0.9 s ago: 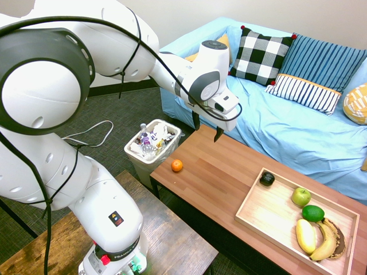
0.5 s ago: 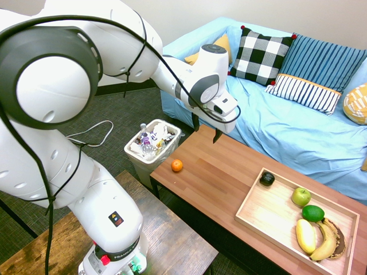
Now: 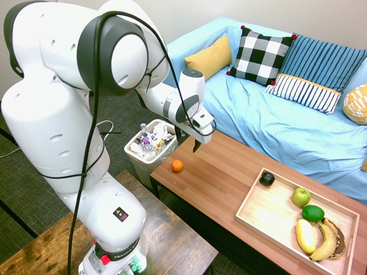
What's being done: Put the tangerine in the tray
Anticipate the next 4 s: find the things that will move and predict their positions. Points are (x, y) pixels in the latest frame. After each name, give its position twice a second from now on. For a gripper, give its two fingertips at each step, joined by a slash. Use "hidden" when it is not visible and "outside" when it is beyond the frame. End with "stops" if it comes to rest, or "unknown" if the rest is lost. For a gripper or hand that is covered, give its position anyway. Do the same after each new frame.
orange tangerine: (177, 166) (177, 166) (177, 166) (177, 166) (184, 166) (231, 171) (269, 189) (280, 207) (278, 213)
gripper: (195, 150)/(181, 140) (183, 163)/(171, 154) (182, 169)/(171, 160) (183, 170)/(172, 162) (184, 168)/(177, 162) (232, 161)/(226, 155) (278, 197)/(272, 189) (282, 215)/(276, 207) (280, 218)/(274, 210)

